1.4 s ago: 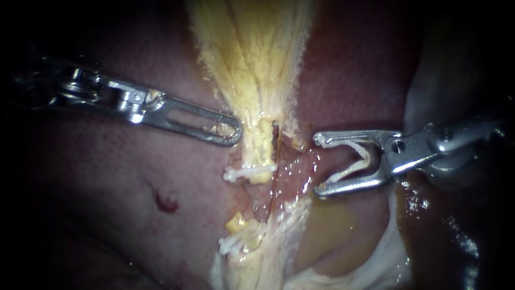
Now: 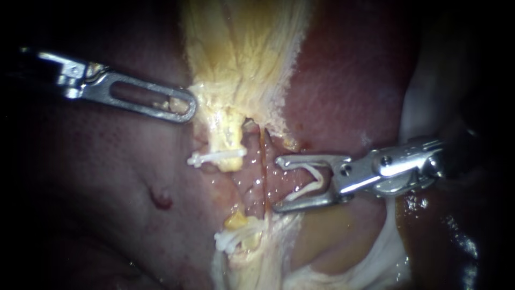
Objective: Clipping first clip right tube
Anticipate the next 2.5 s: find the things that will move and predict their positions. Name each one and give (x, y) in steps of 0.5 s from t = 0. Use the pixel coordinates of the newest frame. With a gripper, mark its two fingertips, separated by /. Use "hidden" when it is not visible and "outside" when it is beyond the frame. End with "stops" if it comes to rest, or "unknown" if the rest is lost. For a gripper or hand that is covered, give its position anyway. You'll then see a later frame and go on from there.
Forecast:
white surgical clip: (304, 180) (284, 193) (270, 204) (279, 221) (279, 223) (277, 220)
right gripper: (277, 161)/(274, 209) (257, 175)/(257, 220) (241, 188)/(244, 232) (245, 205)/(252, 251) (244, 209)/(253, 255) (244, 213)/(249, 240)

